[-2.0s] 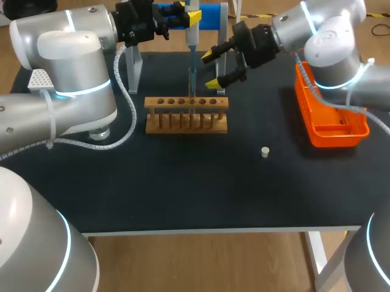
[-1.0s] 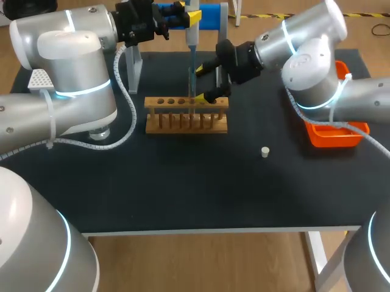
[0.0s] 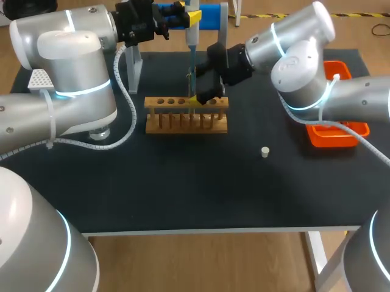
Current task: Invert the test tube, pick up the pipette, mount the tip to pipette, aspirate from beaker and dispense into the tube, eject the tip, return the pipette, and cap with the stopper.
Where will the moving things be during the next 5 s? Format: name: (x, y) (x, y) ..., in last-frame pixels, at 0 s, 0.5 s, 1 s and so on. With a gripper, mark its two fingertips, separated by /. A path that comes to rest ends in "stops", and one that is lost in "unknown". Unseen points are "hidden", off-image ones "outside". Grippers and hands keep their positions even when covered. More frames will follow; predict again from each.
white and blue pipette: (193, 26) (193, 26) (193, 23) (194, 18) (196, 13) (198, 10) (198, 6) (177, 5) (158, 29) (158, 64) (169, 80)
translucent pipette tip: (194, 82) (194, 82) (193, 79) (193, 74) (193, 70) (194, 66) (192, 60) (173, 56) (156, 83) (159, 117) (172, 128)
robot's left gripper: (197, 7)/(201, 12) (197, 7)/(201, 12) (197, 3)/(201, 8) outside/(204, 2) outside outside outside outside (159, 8)/(165, 15) (158, 51)/(162, 58) (177, 66)/(181, 73)

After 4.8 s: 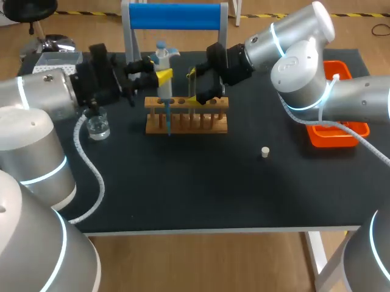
white and blue pipette: (165, 80) (176, 80) (187, 80) (193, 80) stops
translucent pipette tip: (169, 128) (176, 128) (184, 129) (188, 129) stops
robot's left gripper: (167, 62)/(171, 69) (192, 66)/(195, 73) (200, 65)/(202, 73) stops
robot's right gripper: (187, 102)/(186, 80) (187, 102)/(186, 80) (187, 102)/(186, 80) (187, 102)/(186, 80) (201, 102)/(202, 80) (223, 105)/(222, 80) (229, 112)/(225, 85) (208, 104)/(203, 79) (193, 99)/(188, 77) (185, 96)/(182, 79) (180, 92)/(178, 80)

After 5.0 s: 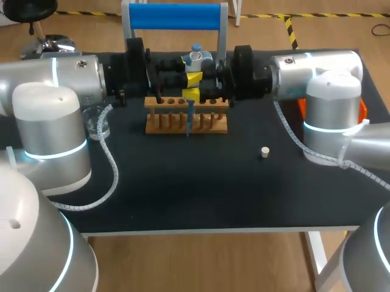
white and blue pipette: (193, 80) (196, 78) (215, 74) (267, 63) (313, 55) (335, 55) (357, 56) (370, 56) stops
translucent pipette tip: (188, 129) (191, 129) (209, 126) (254, 116) (295, 108) (315, 108) (334, 108) (346, 108) stops
robot's left gripper: (199, 65)/(202, 73) (199, 65)/(202, 72) (197, 56)/(205, 82) (196, 55)/(205, 83) (196, 55)/(206, 83) (196, 55)/(206, 83) (196, 55)/(206, 83) (196, 55)/(206, 83) (196, 55)/(206, 83) (196, 55)/(206, 83) (214, 47)/(225, 74)
robot's right gripper: (180, 92)/(178, 80) (179, 89)/(178, 82) (197, 86)/(195, 79) (254, 73)/(252, 67) (312, 62)/(308, 55) (347, 58)/(343, 51) (359, 64)/(355, 57) stops

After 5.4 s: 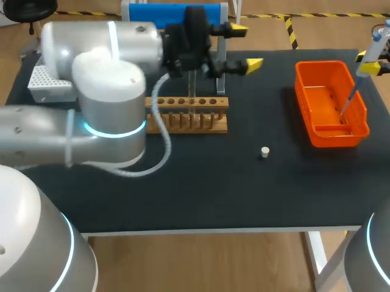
robot's left gripper: (250, 32)/(263, 59) (301, 20)/(316, 47) (340, 20)/(353, 37) (358, 29)/(358, 30) (359, 30)/(359, 30) (371, 29)/(371, 29) (380, 26)/(380, 26) (384, 24)/(384, 24) (384, 27)/(384, 27) stops

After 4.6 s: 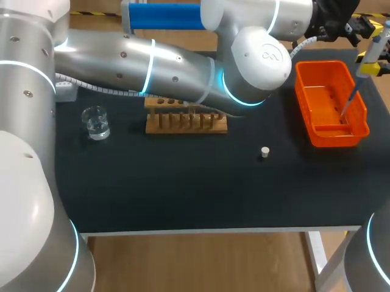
robot's left gripper: (384, 27)/(384, 27) (382, 29)/(382, 29) (380, 32)/(380, 32) (379, 35)/(379, 35) (381, 28)/(381, 28) (371, 7)/(378, 17) (343, 7)/(354, 28) (310, 22)/(321, 44) (271, 45)/(283, 66) (244, 47)/(254, 70) (235, 47)/(243, 72)

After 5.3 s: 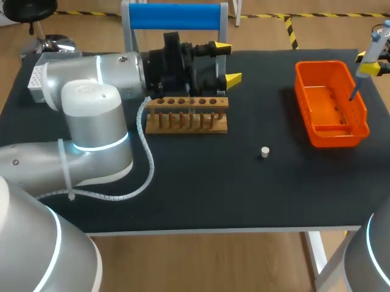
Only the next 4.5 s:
white and blue pipette: (370, 57) (370, 57) (353, 59) (332, 62) (298, 67) (269, 71) (251, 73) (238, 71) (233, 69) (232, 69)
robot's left gripper: (233, 49)/(241, 74) (233, 50)/(242, 75) (234, 49)/(243, 74) (234, 49)/(243, 74) (234, 49)/(243, 74) (234, 49)/(243, 74) (234, 49)/(243, 74) (234, 49)/(243, 74) (235, 49)/(243, 73) (237, 57)/(239, 64)
robot's right gripper: (359, 66)/(356, 59) (359, 66)/(356, 59) (359, 66)/(356, 59) (338, 72)/(334, 65) (282, 79)/(278, 73) (253, 83)/(250, 76) (236, 86)/(234, 79) (224, 82)/(222, 75) (219, 79)/(217, 71) (217, 80)/(215, 72)

